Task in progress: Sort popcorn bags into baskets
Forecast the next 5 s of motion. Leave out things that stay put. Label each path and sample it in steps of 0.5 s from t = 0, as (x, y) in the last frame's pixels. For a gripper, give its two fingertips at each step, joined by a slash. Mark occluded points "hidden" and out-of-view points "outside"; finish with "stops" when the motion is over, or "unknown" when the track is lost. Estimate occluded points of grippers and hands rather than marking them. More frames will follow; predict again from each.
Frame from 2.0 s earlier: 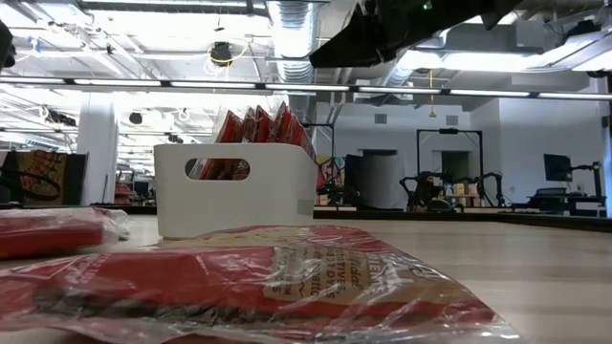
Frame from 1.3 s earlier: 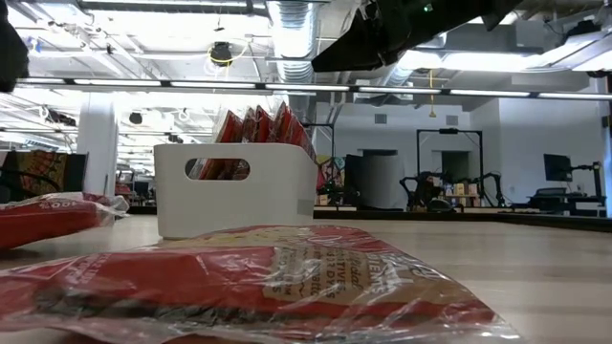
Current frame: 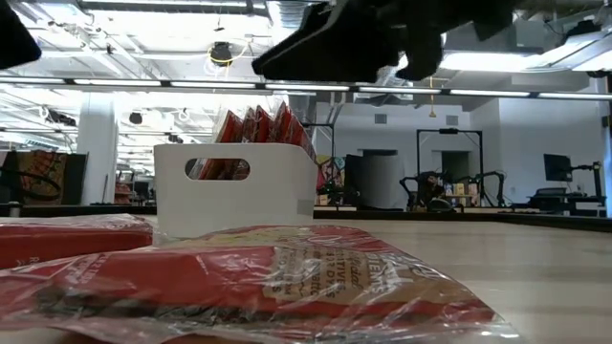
red popcorn bag: (59, 243) (59, 243) (61, 241) (57, 237) (62, 245) (62, 245) (64, 244) (72, 242) (72, 242) (81, 240) (79, 235)
robot's left gripper: outside (19, 136)/outside outside outside (47, 68)/(47, 68) outside outside outside outside outside outside
robot's right gripper: (263, 74)/(256, 69) (268, 57)/(272, 54) (276, 69)/(280, 66) (278, 74)/(281, 71) (266, 56)/(266, 63) (270, 70)/(274, 73) (278, 68)/(282, 70) (279, 71)/(283, 73) (279, 70)/(283, 73) (281, 70)/(284, 74) (284, 74)/(287, 77)

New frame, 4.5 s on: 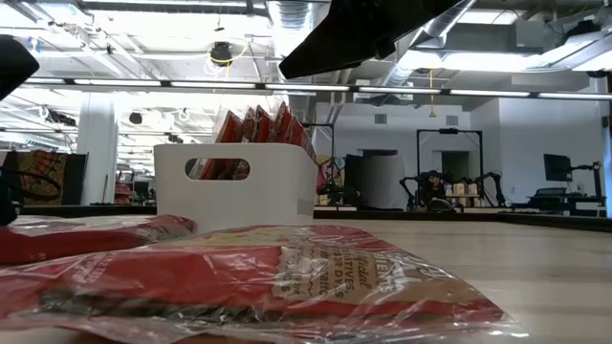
red popcorn bag: (81, 240) (79, 235) (85, 207) (93, 181) (98, 179) (103, 177) (125, 159) (199, 85) (248, 55) (247, 54) (261, 61)
robot's left gripper: outside outside (12, 127)/(12, 127) (46, 134)/(46, 134) (84, 96)/(84, 96) (118, 63)/(118, 63) (122, 21)/(120, 20) outside (130, 59)/(136, 53) (158, 55)/(156, 56) (180, 61)/(179, 60)
robot's right gripper: (281, 70)/(284, 74) (284, 74)/(287, 77) (267, 19)/(269, 26) (173, 19)/(189, 28) (138, 98)/(154, 96) (160, 127)/(163, 127) (170, 110)/(170, 110) (249, 17)/(249, 17) outside outside outside

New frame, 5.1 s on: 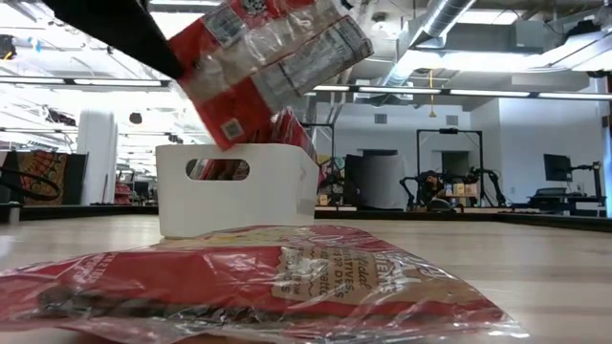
red popcorn bag: (268, 65) (316, 218) (316, 222) (311, 220) (307, 218) (302, 206) (308, 94) (306, 67) (318, 88) (321, 76) (312, 63)
red popcorn bag: (251, 285) (244, 288) (244, 290) (243, 290) (241, 290) (239, 291) stops
robot's left gripper: (189, 68)/(186, 68) outside (174, 79)/(165, 74) (181, 216)/(154, 232) (190, 223)/(162, 236) (185, 224)/(156, 236) (215, 101)/(196, 105) (263, 15)/(249, 8) (283, 0)/outside (278, 28)/(270, 12) (280, 28)/(279, 27)
robot's right gripper: outside (284, 5)/(283, 5) (396, 120)/(388, 119) (509, 275)/(428, 221) (401, 241)/(365, 194) (379, 216)/(376, 212) (401, 106)/(399, 106) (400, 62)/(398, 63) (396, 76)/(395, 77) (409, 60)/(407, 62) (402, 45)/(392, 53)

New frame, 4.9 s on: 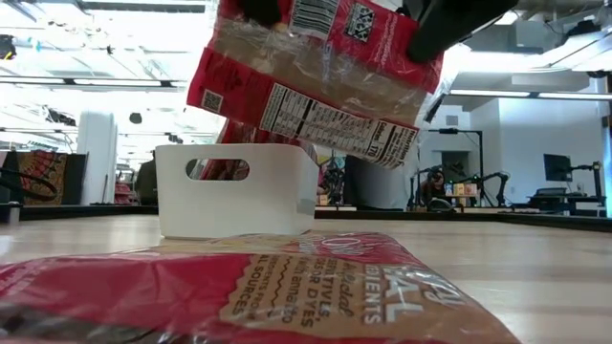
red popcorn bag: (319, 73) (283, 26) (222, 11) (204, 65) (210, 110) (214, 140) (212, 152) (208, 155) stops
red popcorn bag: (239, 294) (239, 294) (239, 294) (239, 294) (239, 294) (239, 294) (239, 294) (239, 294) (240, 294) (242, 294) (255, 293)
robot's left gripper: (281, 30)/(281, 28) outside outside (182, 40)/(182, 40) (210, 97)/(211, 97) (216, 116)/(217, 115) (207, 132)/(209, 132) (224, 126)/(235, 122) (211, 101)/(228, 93) (181, 40)/(177, 21) (135, 169)/(106, 168)
robot's right gripper: (404, 53)/(400, 57) outside/(354, 32) outside outside (376, 23)/(377, 27) (379, 27)/(380, 31) (387, 38)/(388, 41) (388, 39)/(389, 42) (401, 106)/(403, 112) (366, 191)/(375, 215) (383, 202)/(386, 240)

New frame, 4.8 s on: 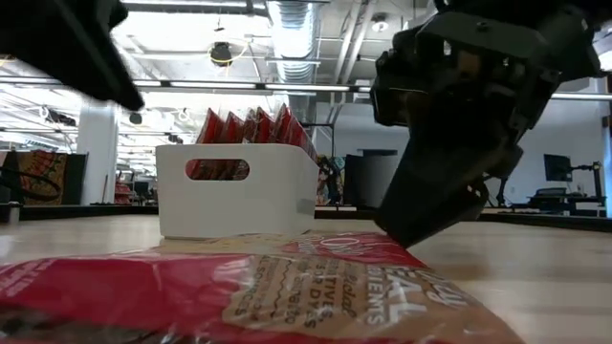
red popcorn bag: (244, 294) (273, 291) (273, 279) (273, 266) (241, 168) (209, 70) (190, 10) (190, 5) (173, 2) hidden (158, 1)
robot's left gripper: (147, 100)/(121, 89) (169, 238)/(154, 249) (221, 240)/(219, 247) (183, 194)/(172, 207) outside outside outside outside outside outside outside
robot's right gripper: (380, 223)/(388, 249) (348, 248)/(356, 281) (343, 234)/(345, 249) (329, 191)/(329, 192) (244, 4)/(244, 5) (233, 34)/(233, 34) (236, 18)/(236, 20) (236, 2)/(236, 7) (232, 8)/(231, 33) outside outside

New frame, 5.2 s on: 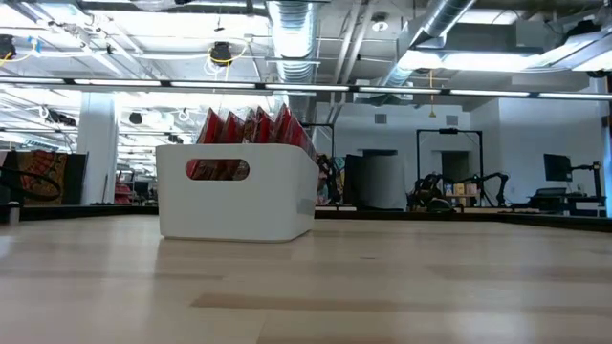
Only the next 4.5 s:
red popcorn bag: (158, 1) (170, 2) (183, 10) (195, 19) (205, 15) (210, 20) (201, 62) (204, 104) (206, 138) (206, 147)
robot's left gripper: outside outside outside outside outside outside (193, 6)/(193, 6) (206, 60)/(207, 60) (216, 107)/(220, 106) (211, 128)/(221, 123)
robot's right gripper: outside outside (232, 26)/(232, 26) (241, 10)/(241, 10) (249, 3)/(249, 3) (269, 19)/(278, 19) (336, 17)/(349, 14) (356, 23)/(370, 18) stops

